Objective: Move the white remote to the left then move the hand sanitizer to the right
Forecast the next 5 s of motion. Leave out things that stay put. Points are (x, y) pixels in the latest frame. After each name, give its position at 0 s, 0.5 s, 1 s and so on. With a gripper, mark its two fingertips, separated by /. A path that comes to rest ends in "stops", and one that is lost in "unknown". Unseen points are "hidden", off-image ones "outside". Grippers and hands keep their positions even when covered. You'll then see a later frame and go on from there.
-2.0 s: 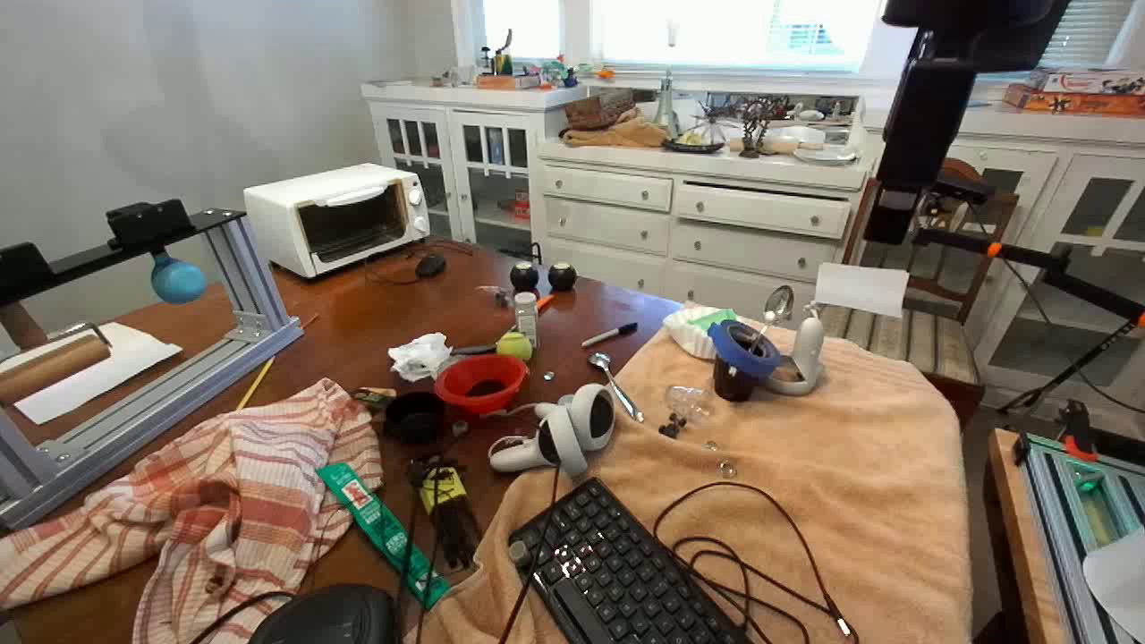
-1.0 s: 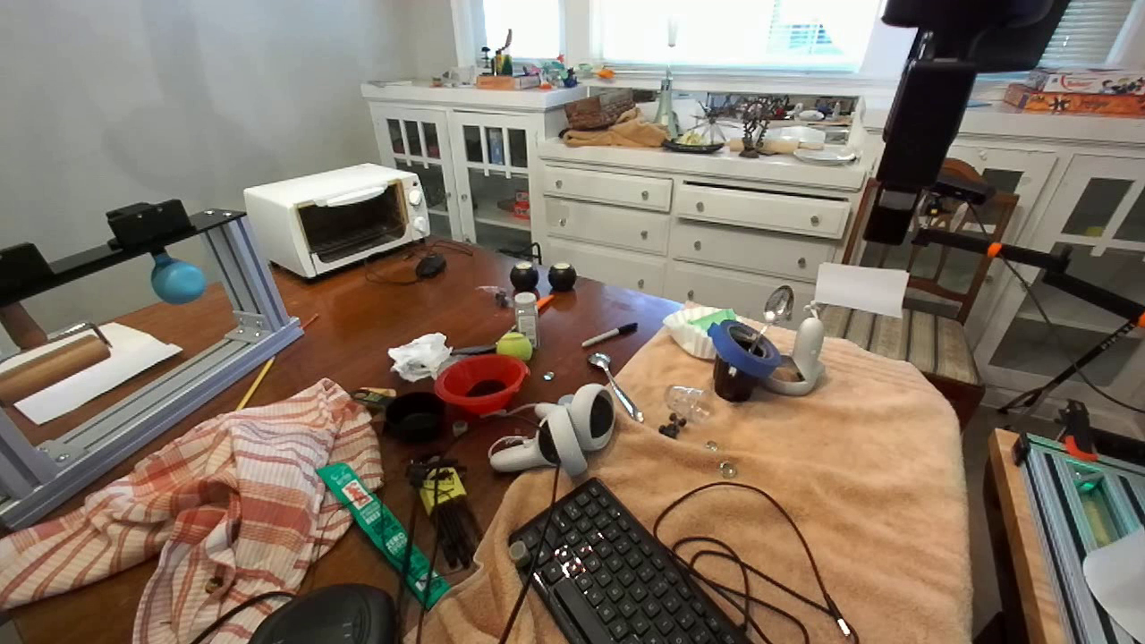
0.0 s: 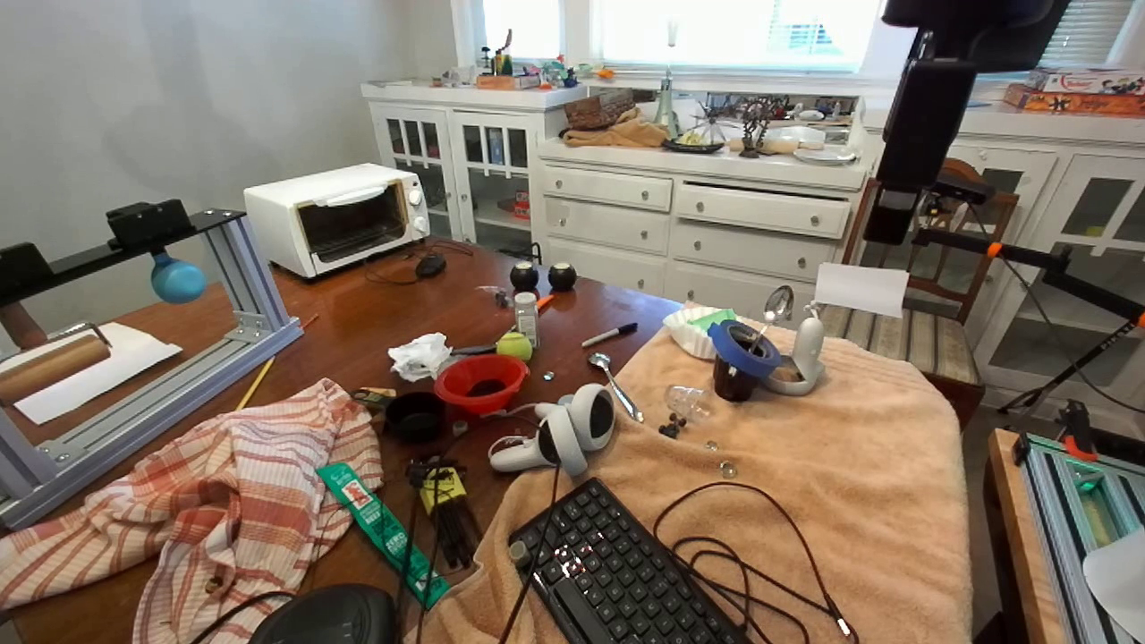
gripper: (893, 190)/(881, 237) (893, 190)/(881, 237) (893, 190)/(881, 237) (893, 190)/(881, 237) (893, 190)/(881, 237) (880, 182)/(860, 231) (855, 199)/(840, 244) (854, 217)/(842, 251) (862, 220)/(844, 251) (901, 259)/(880, 288) (899, 270)/(878, 299)

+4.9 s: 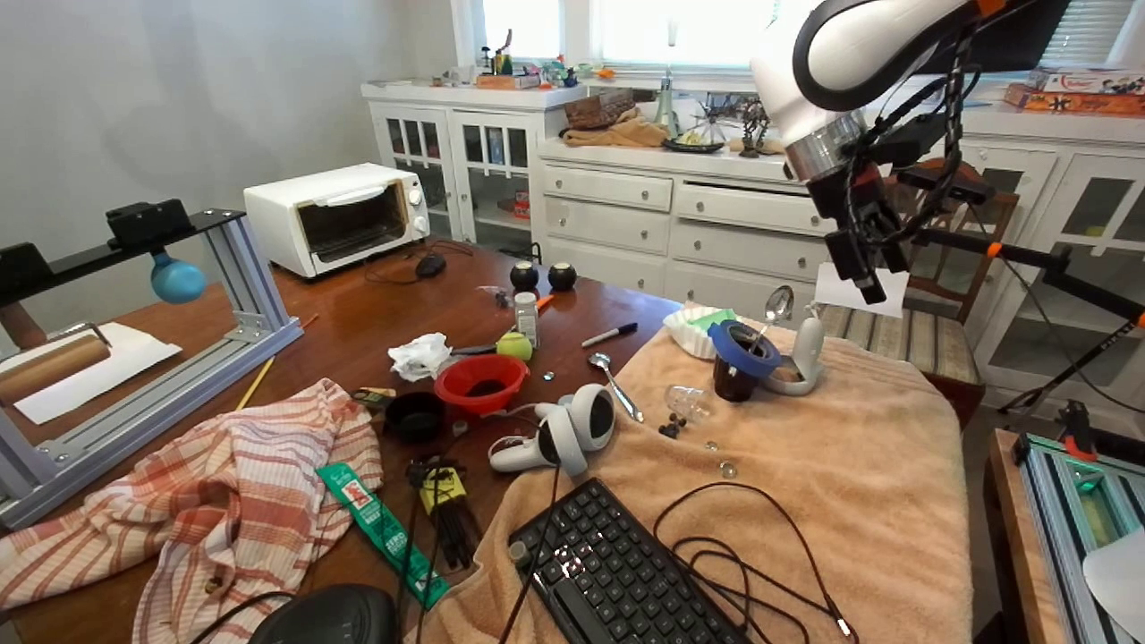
white VR controller: (798, 361) (798, 361) (798, 361) (798, 361) (798, 361) (798, 361) (798, 361) (797, 361) (797, 362) (819, 370) (842, 349)
gripper: (899, 271)/(879, 301) (895, 282)/(878, 316) (878, 277)/(882, 318) (843, 258)/(859, 295) (845, 284)/(868, 318) (832, 305)/(858, 334) (816, 313)/(841, 340) (813, 325)/(831, 345) (812, 332)/(820, 342) (836, 337)/(844, 346) (881, 327)/(888, 336)

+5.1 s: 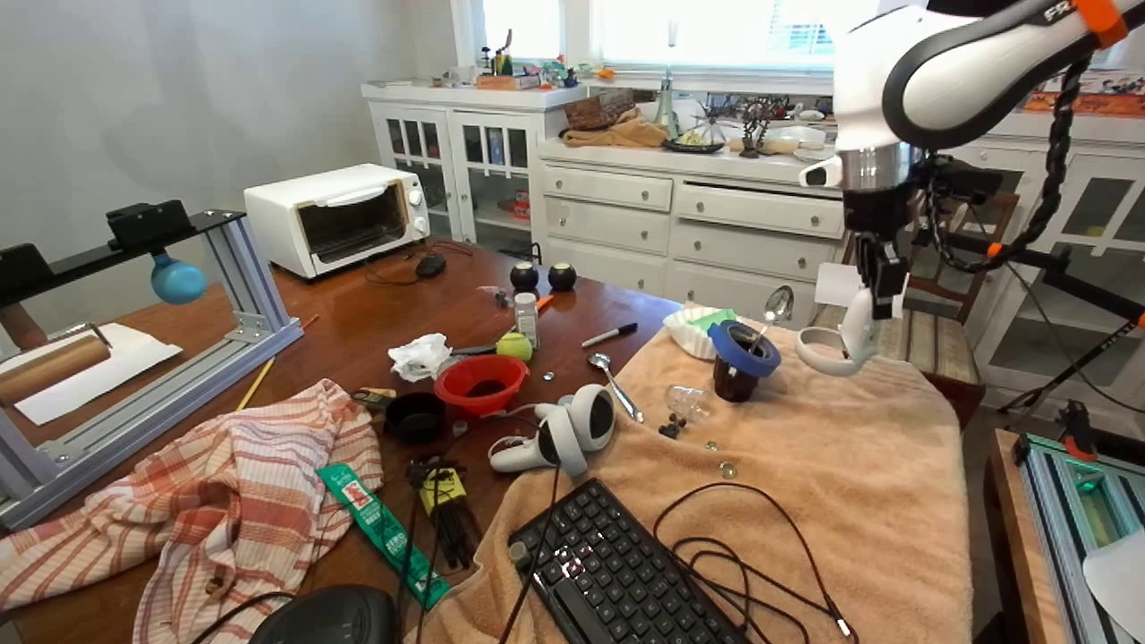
white VR controller: (843, 338) (786, 266) (768, 253) (735, 236) (683, 233) (661, 228) (636, 242) (610, 276) (608, 309) (608, 331) (605, 349)
gripper: (875, 309)/(882, 318) (827, 241)/(832, 249) (826, 241)/(831, 250) (776, 212)/(784, 221) (712, 208)/(723, 217) (700, 201)/(710, 210) (667, 213)/(681, 221) (635, 243)/(648, 251) (631, 279)/(644, 285) (628, 297)/(641, 302) (620, 316)/(632, 320)

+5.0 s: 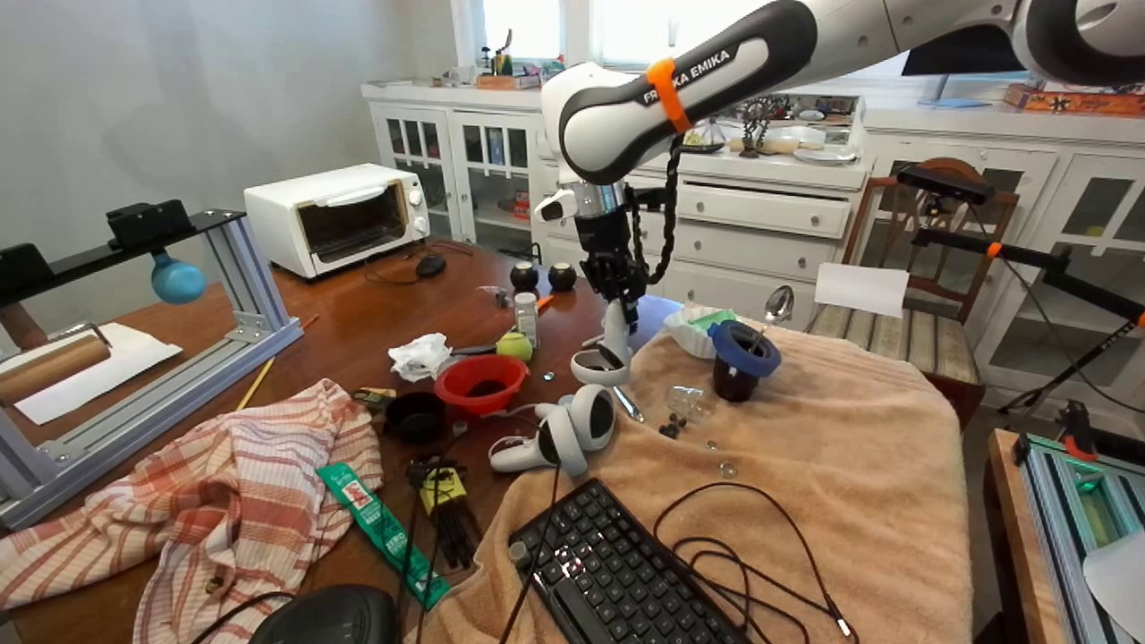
gripper: (620, 316)/(632, 320) (611, 315)/(623, 319) (603, 320)/(615, 323) (601, 325)/(613, 328) (602, 329)/(614, 332) (597, 325)/(619, 331) (568, 264)/(598, 278) (577, 223)/(594, 238) (581, 218)/(584, 235) (583, 236)/(573, 255) (589, 239)/(580, 260)

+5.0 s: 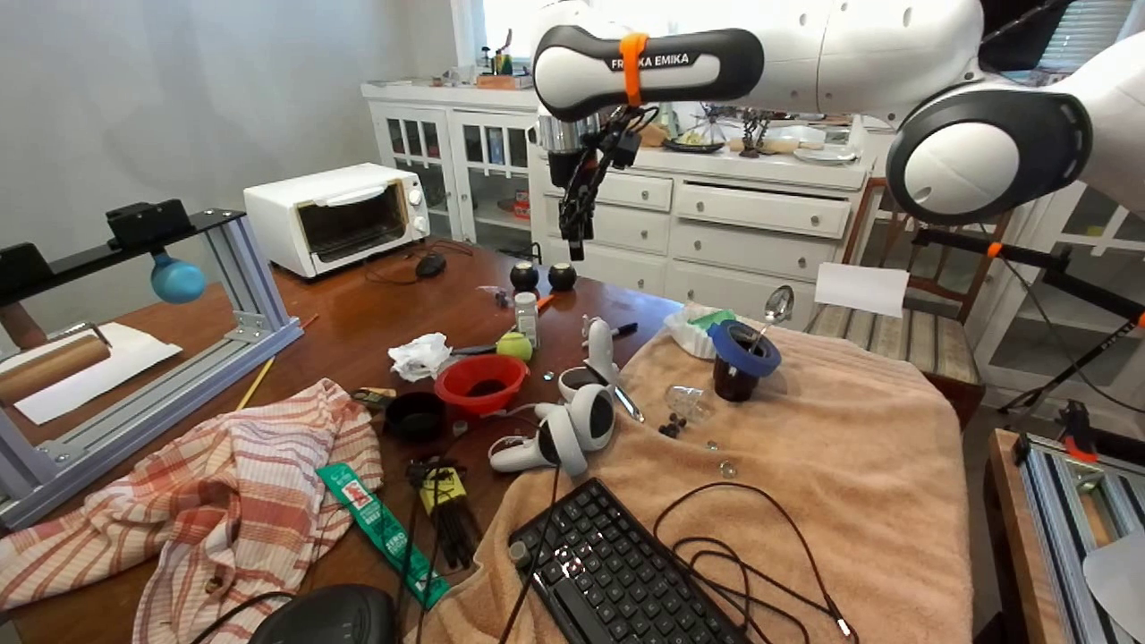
clear hand sanitizer bottle: (526, 320) (526, 320) (526, 320) (526, 320) (526, 320) (526, 320) (526, 320) (523, 322) (519, 314) (516, 305) (512, 300)
gripper: (589, 239)/(580, 260) (567, 250)/(564, 276) (553, 277)/(556, 304) (543, 284)/(548, 308) (544, 294)/(547, 318) (538, 296)/(539, 321) (538, 307)/(538, 332) (533, 314)/(534, 328) (532, 315)/(533, 327) (525, 300)/(525, 313) (524, 284)/(522, 295)

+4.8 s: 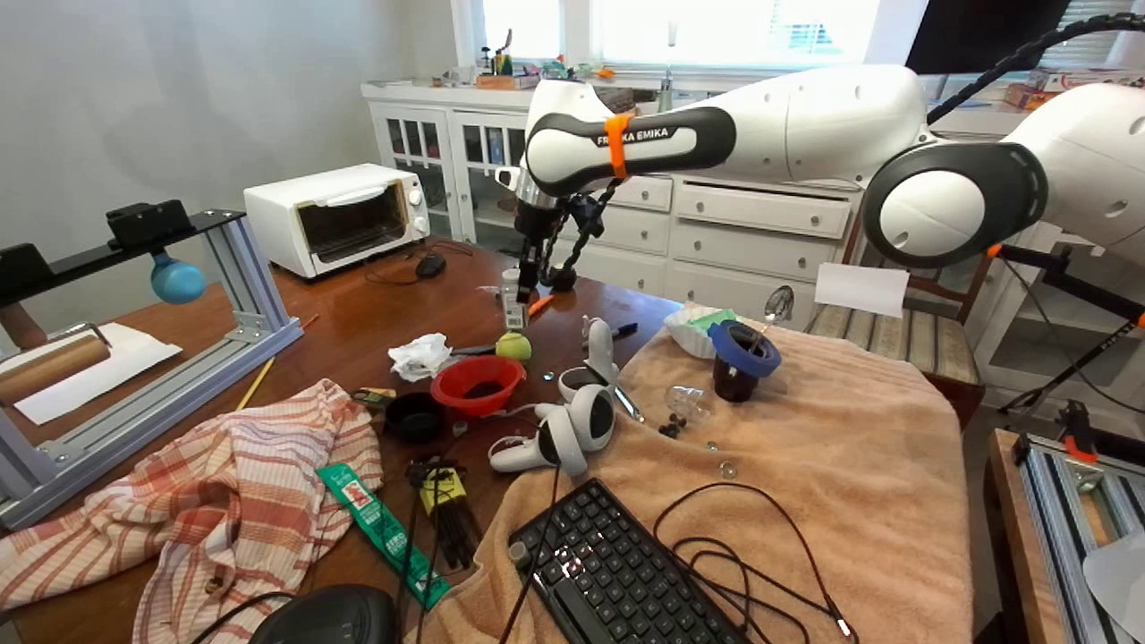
clear hand sanitizer bottle: (513, 299) (510, 301) (507, 304) (509, 309) (533, 324) (547, 333) (559, 343) (598, 380) (630, 411) (639, 423) (658, 432)
gripper: (525, 290)/(523, 301) (516, 277)/(512, 288) (510, 282)/(497, 293) (528, 291)/(510, 304) (560, 306)/(543, 323) (566, 307)/(548, 325) (567, 309)/(549, 327) (612, 366)/(595, 385) (648, 391)/(630, 411) (647, 404)/(628, 424) (680, 414)/(659, 432)

